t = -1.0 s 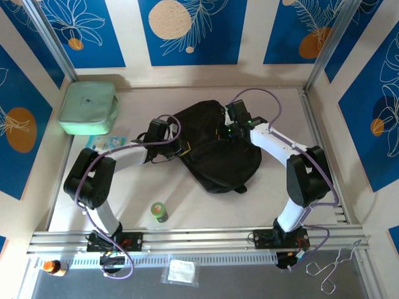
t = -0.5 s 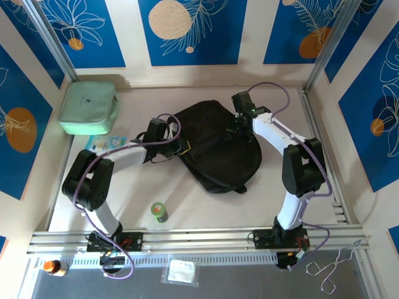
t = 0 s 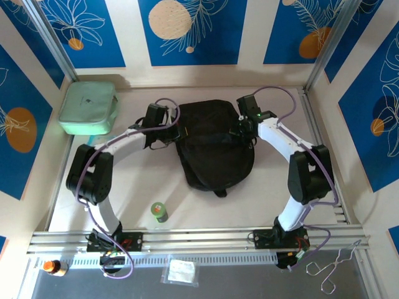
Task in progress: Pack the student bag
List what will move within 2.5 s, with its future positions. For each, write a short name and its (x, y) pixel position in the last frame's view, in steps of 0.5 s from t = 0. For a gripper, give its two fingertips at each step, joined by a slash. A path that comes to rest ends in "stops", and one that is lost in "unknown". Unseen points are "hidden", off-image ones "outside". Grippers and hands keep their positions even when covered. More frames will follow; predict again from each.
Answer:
robot's left gripper: (186, 134)/(186, 134) (168, 121)/(180, 117) (105, 146)/(129, 138) (97, 159)/(120, 153) (114, 144)/(136, 144) (117, 143)/(139, 144)
robot's right gripper: (236, 131)/(236, 131) (238, 117)/(254, 122) (272, 132)/(294, 141) (268, 146)/(289, 152) (262, 139)/(282, 142) (257, 138)/(278, 140)

